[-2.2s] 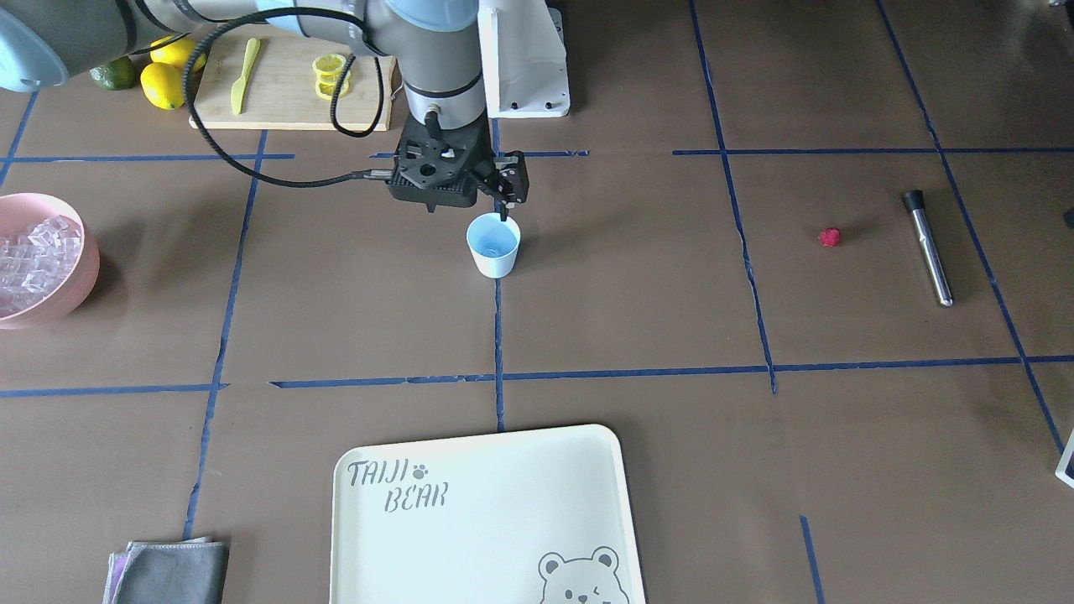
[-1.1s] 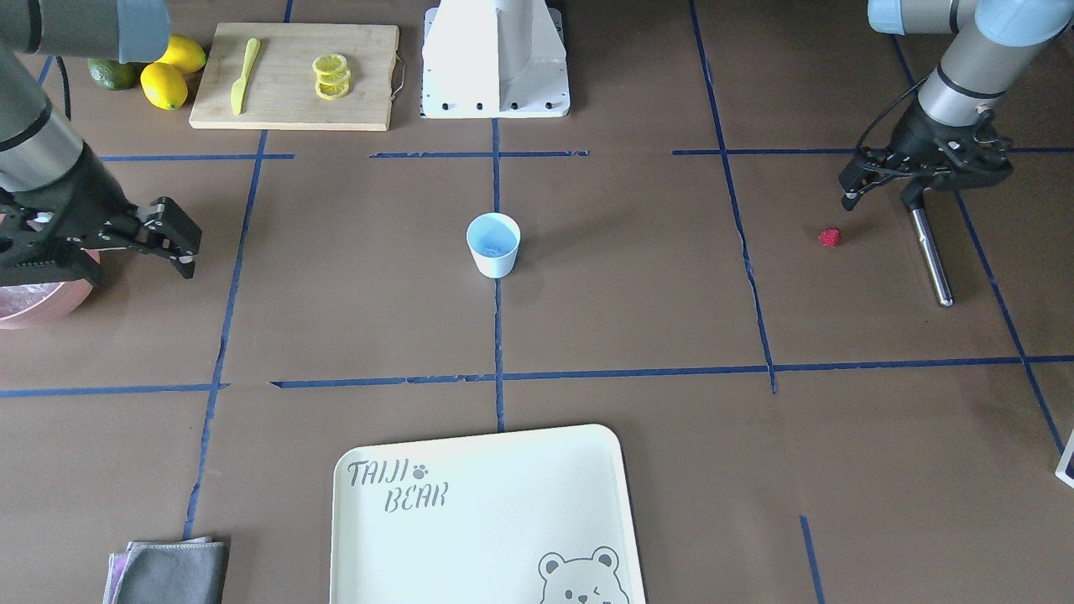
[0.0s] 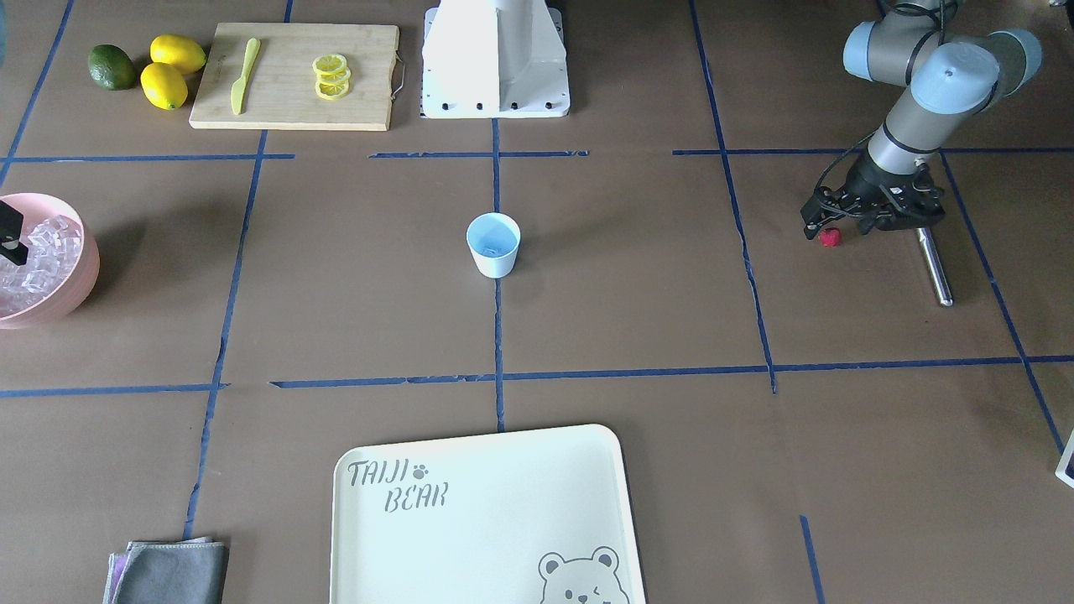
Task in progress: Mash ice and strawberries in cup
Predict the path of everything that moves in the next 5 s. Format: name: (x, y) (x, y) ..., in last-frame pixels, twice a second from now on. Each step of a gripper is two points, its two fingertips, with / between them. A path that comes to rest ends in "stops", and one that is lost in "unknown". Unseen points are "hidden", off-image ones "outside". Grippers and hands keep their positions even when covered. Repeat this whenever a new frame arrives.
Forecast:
red strawberry: (829, 238) (829, 238) (828, 238) (814, 231) (800, 223) (728, 214) (658, 208) hidden hidden hidden hidden
robot's left gripper: (857, 233)/(808, 238) (854, 234)/(807, 238) (845, 238)/(810, 241) (838, 241)/(822, 243) (828, 226)/(810, 228) (735, 216)/(715, 220) (607, 215)/(586, 219) (515, 236)/(494, 240) (495, 220)/(475, 224) (499, 222)/(479, 225) (503, 226)/(483, 229)
robot's right gripper: (23, 258)/outside (17, 258)/outside (17, 255)/outside (17, 252)/outside outside outside outside outside stops

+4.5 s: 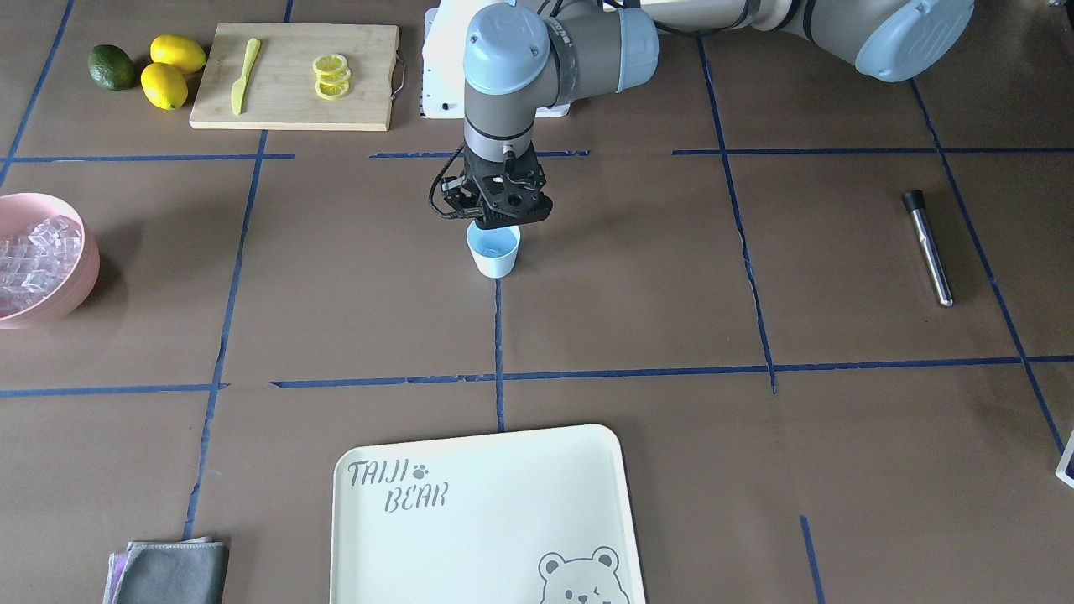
robot's left gripper: (498, 221)/(478, 224) (503, 226)/(483, 229) (516, 222)/(467, 228) (562, 230)/(500, 235) (710, 216)/(647, 215) (887, 215)/(819, 208) (994, 233)/(929, 224) (1005, 267)/(947, 263) (989, 279)/(938, 281) (953, 278)/(904, 280) (953, 273)/(905, 275)

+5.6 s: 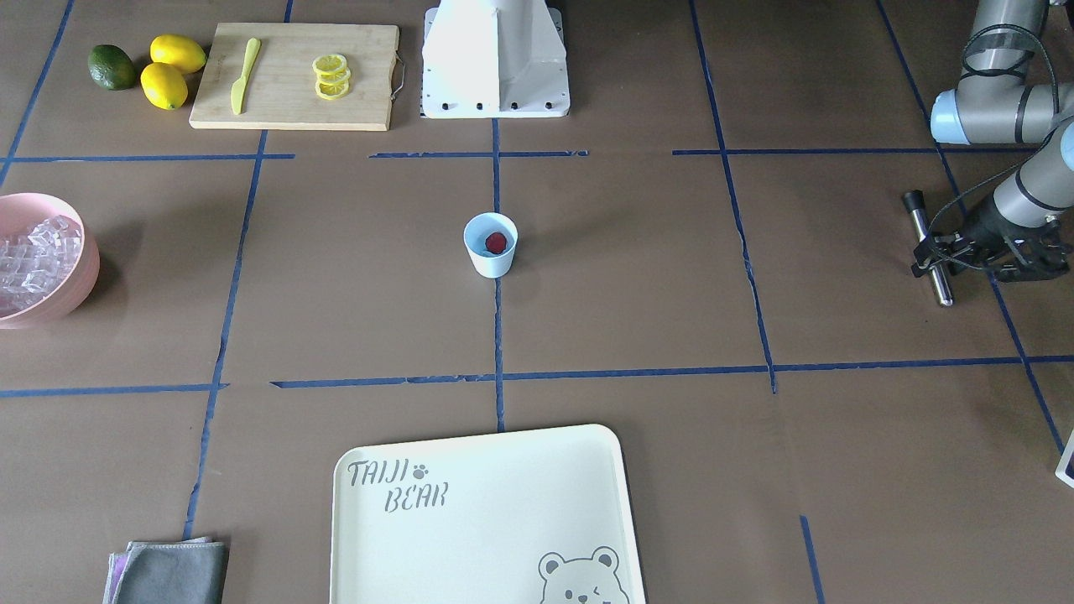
steel muddler with black tip: (928, 247) (907, 251) (885, 255) (826, 249) (727, 232) (628, 215) (596, 187) (567, 171) (543, 182) (520, 192) (508, 200)
robot's left gripper: (951, 272)/(913, 274) (939, 276)/(924, 277) (913, 280)/(896, 279) (850, 294)/(830, 288) (739, 280)/(718, 272) (634, 237)/(613, 223) (588, 193)/(569, 176) (583, 175)/(563, 161) (553, 189)/(533, 176) (527, 196)/(508, 183) (510, 213)/(491, 200)

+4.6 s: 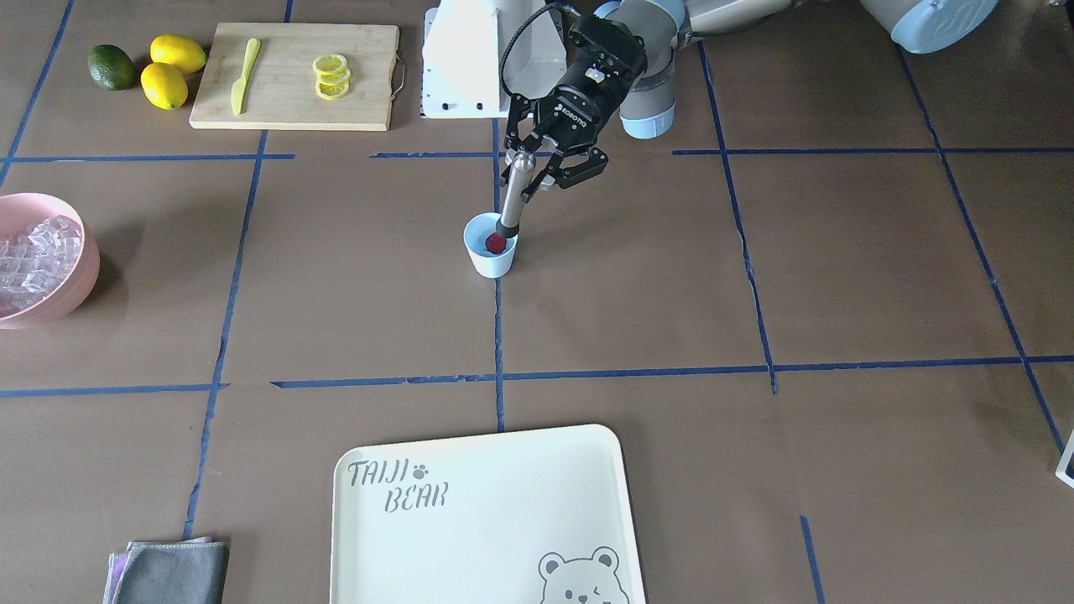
steel muddler with black tip: (515, 195) (506, 202) (498, 209) (489, 216) (490, 220) (492, 223) (487, 206) (481, 189) (515, 199) (602, 238) (712, 288)
robot's left gripper: (520, 201)/(501, 188) (510, 215)/(491, 202) (503, 219)/(485, 206) (491, 224)/(472, 212) (491, 226)/(473, 214) (493, 231)/(475, 219) (491, 230)/(473, 218) (483, 203)/(464, 189) (512, 194)/(492, 176) (614, 288)/(594, 272) (726, 325)/(709, 318)

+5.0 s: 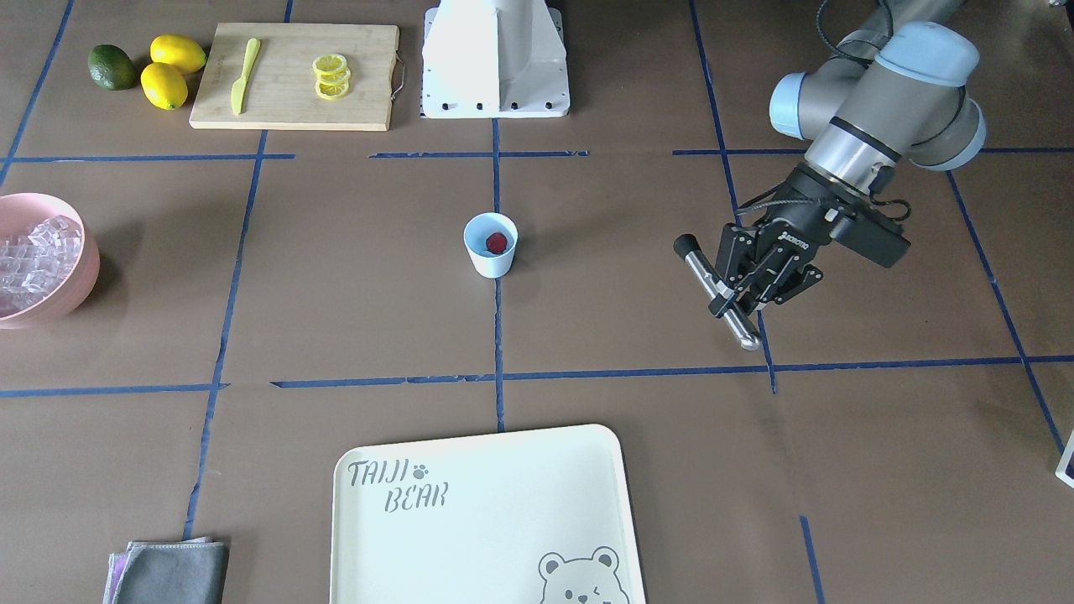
steel muddler with black tip: (717, 290) (801, 271) (879, 252) (944, 239) (961, 244) (955, 250) (949, 256) stops
robot's left gripper: (729, 325)/(712, 318) (812, 305)/(797, 304) (896, 288)/(881, 288) (958, 267)/(941, 267) (974, 272)/(957, 273) (974, 274)/(957, 275) (994, 270)/(942, 273) (1011, 257)/(952, 253) outside/(1062, 216) outside outside

